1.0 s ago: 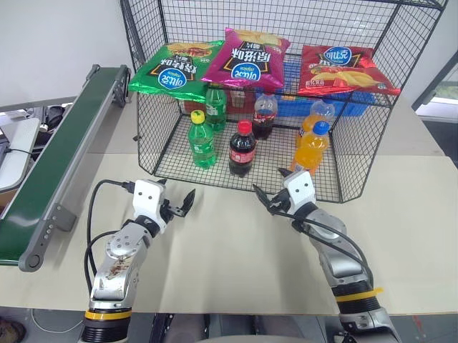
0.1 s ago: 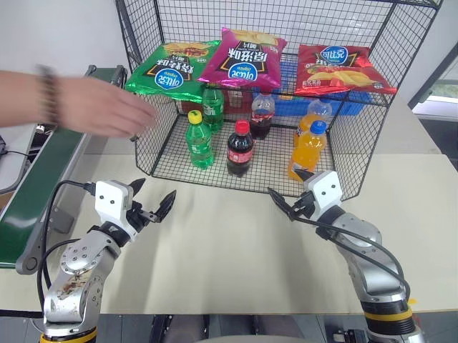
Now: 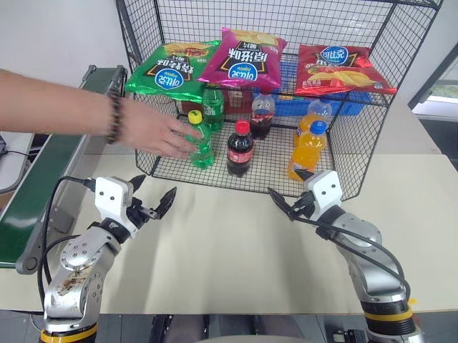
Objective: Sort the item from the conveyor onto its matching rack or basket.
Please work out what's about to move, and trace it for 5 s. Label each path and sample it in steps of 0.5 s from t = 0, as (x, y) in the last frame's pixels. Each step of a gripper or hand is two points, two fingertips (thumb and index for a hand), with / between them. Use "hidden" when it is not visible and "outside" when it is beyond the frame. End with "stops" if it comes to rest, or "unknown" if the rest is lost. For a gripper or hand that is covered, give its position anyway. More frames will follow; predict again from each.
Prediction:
green soda bottle with yellow cap: (200, 141) (167, 125) (72, 53) (67, 66) (63, 78) (49, 99) (31, 127) (17, 167) (38, 182) (113, 167) (170, 152)
left gripper: (146, 174)/(177, 186) (147, 174)/(177, 186) (111, 184)/(146, 189) (64, 183)/(102, 182) (17, 182)/(59, 174) (2, 179)/(40, 169) (0, 174)/(28, 166) (0, 174)/(19, 168) (28, 172)/(42, 169) (99, 165)/(125, 166) (156, 155)/(188, 159)
right gripper: (268, 187)/(293, 169) (268, 184)/(293, 166) (248, 181)/(272, 158) (228, 170)/(246, 140) (208, 159)/(220, 122) (197, 151)/(208, 109) (190, 143)/(201, 98) (188, 142)/(200, 95) (193, 142)/(207, 98) (211, 150)/(230, 113) (221, 159)/(245, 130)
human hand: (188, 126)/(203, 136) (147, 89)/(169, 114) (64, 34)/(81, 39) outside outside outside outside outside outside outside outside

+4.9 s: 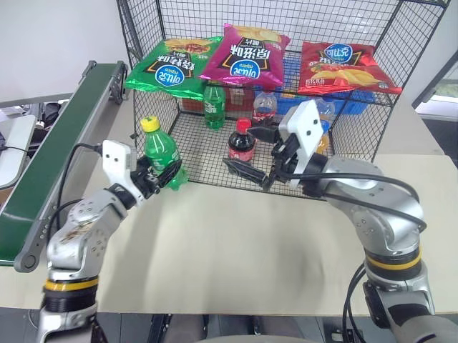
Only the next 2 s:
green soda bottle with yellow cap: (163, 154) (200, 146) (200, 139) stops
left gripper: (148, 156)/(182, 160) (190, 149)/(213, 152) (190, 142)/(214, 144) (185, 142)/(212, 146) (157, 165)/(183, 184)
right gripper: (223, 159)/(246, 130) (216, 159)/(241, 131) (219, 154)/(245, 126) (219, 156)/(244, 129) (260, 169)/(283, 141)

